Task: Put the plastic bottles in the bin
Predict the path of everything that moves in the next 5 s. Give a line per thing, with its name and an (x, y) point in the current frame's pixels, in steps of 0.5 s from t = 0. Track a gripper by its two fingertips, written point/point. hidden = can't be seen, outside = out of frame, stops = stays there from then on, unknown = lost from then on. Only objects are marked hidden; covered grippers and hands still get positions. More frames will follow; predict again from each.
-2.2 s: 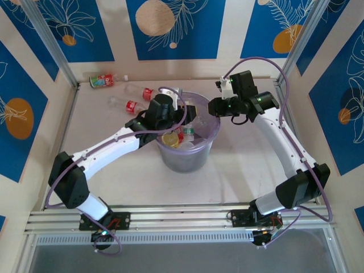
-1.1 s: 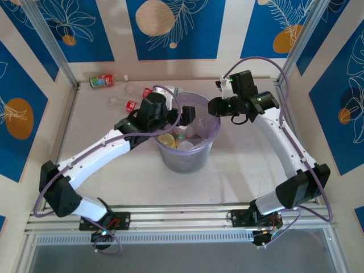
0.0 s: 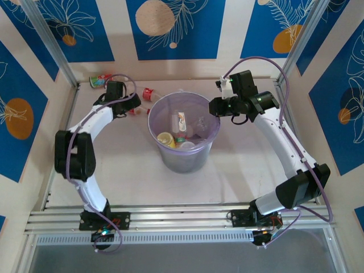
clear cola bottle with red label: (128, 107) (128, 107) (127, 107) (125, 104) (123, 97) (121, 90) (138, 88) (168, 89) (188, 94) (193, 107) (194, 115)
robot's left gripper: (119, 110)/(135, 101) (120, 112)/(134, 101) (121, 110)/(130, 102) (121, 113)/(127, 106) (119, 124)/(125, 119) (114, 99)/(122, 95) (132, 78)/(141, 78) (175, 87)/(184, 90) (182, 95)/(191, 98) (188, 107)/(197, 109) (190, 116)/(198, 118)

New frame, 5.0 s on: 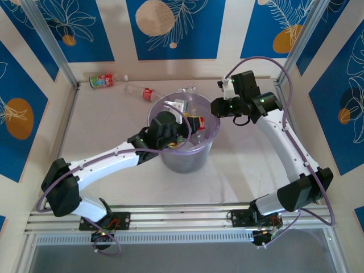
clear cola bottle with red label: (194, 115) (191, 119) (188, 121) (186, 123) stops
clear cola bottle with red label: (144, 93) (144, 93) (144, 93) (144, 93) (144, 93) (144, 93) (144, 93) (140, 96) (134, 101) (121, 77) (147, 67)
robot's left gripper: (190, 116)/(198, 118) (184, 115)/(203, 120) (177, 91)/(190, 93) (183, 96)/(191, 97) (145, 81)/(164, 80) (131, 92)/(144, 81) (138, 92)/(149, 82) (138, 102)/(148, 93) (134, 108)/(140, 102) (122, 82)/(129, 75) (144, 68)/(154, 68)

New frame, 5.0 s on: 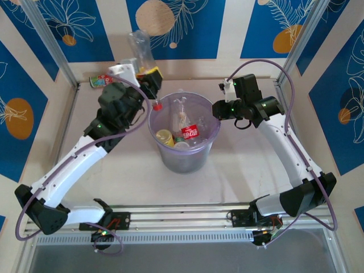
clear cola bottle with red label: (147, 67) (180, 89) (180, 106) (185, 114) (189, 121) (187, 124) (186, 125) (187, 125) (186, 125) stops
bottle with red and green label: (107, 80) (107, 80) (107, 80) (107, 80) (107, 80) (107, 80) (107, 80) (107, 80) (106, 83) (105, 87) (106, 92)
robot's left gripper: (145, 69)/(155, 68) (177, 90)/(186, 96) (178, 106)/(187, 112) (175, 101)/(193, 115) (179, 100)/(194, 111) (151, 93)/(170, 99) (117, 88)/(135, 81) (105, 86)/(120, 77) (89, 81)/(100, 69) (89, 81)/(96, 70) (102, 102)/(112, 91)
robot's right gripper: (214, 110)/(218, 110) (214, 111)/(217, 110) (214, 110)/(217, 110) (214, 110)/(217, 110) (218, 95)/(222, 95) (201, 100)/(205, 99) (198, 102)/(202, 101) (220, 98)/(228, 97) (220, 106)/(228, 106) (215, 104)/(223, 104) (213, 106)/(222, 105)

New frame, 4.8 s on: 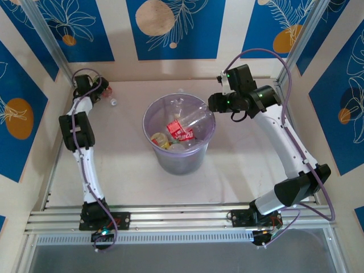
bottle with red and green label: (105, 90) (107, 93) (107, 93) (107, 93) (140, 80) (168, 72) (172, 83) (176, 93) (178, 97) (174, 102) (170, 113)
robot's left gripper: (98, 94)/(106, 83) (96, 89)/(111, 80) (104, 102)/(119, 97) (105, 101)/(114, 98) (115, 63)/(127, 62) (170, 89)/(178, 95) (177, 100)/(184, 106) (174, 100)/(181, 106) (176, 102)/(183, 109) (167, 96)/(181, 110) (146, 101)/(164, 107)
robot's right gripper: (212, 104)/(221, 104) (214, 106)/(223, 105) (216, 106)/(225, 105) (219, 108)/(228, 107) (218, 105)/(227, 103) (207, 93)/(219, 90) (186, 76)/(199, 73) (181, 73)/(197, 73) (181, 72)/(195, 74) (180, 79)/(190, 80) (171, 91)/(181, 90)

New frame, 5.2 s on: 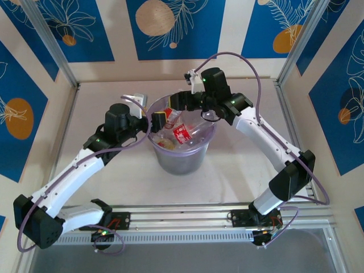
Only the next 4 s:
bottle with red and green label: (169, 119) (169, 120) (162, 126) stops
robot's left gripper: (146, 109)/(163, 113) (144, 108)/(163, 112) (109, 104)/(132, 103) (101, 137)/(122, 135) (102, 131)/(123, 130) (99, 136)/(121, 134) (102, 136)/(122, 135) (104, 131)/(124, 130) (104, 130)/(124, 129)
robot's right gripper: (170, 101)/(180, 100) (168, 96)/(184, 91) (215, 84)/(235, 83) (236, 124)/(255, 128) (237, 128)/(256, 130) (234, 125)/(252, 127) stops

